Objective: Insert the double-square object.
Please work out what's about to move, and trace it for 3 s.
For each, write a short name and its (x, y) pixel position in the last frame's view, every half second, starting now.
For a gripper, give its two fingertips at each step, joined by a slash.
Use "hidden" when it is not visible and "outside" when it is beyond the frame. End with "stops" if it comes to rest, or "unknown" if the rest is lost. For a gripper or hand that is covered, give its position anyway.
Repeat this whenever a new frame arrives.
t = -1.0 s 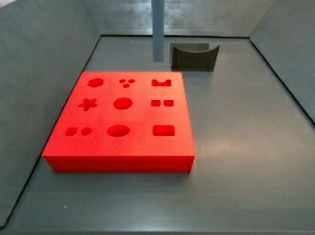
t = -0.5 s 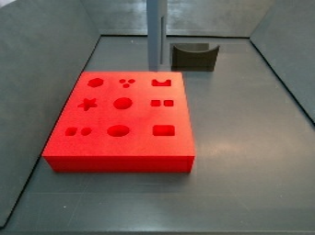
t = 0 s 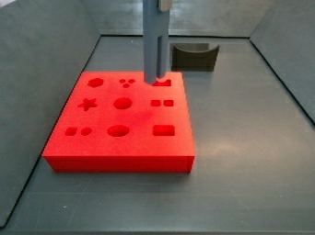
blue-gray double-square peg: (156, 27) (154, 39) (155, 44) (166, 53) (166, 62) (165, 64) (165, 75)
gripper: (169, 7)/(148, 1) (163, 24)/(150, 16) (157, 29)/(153, 19) (171, 42)/(170, 31) (168, 53)/(168, 41) (168, 53)/(168, 43) (168, 65)/(168, 55)

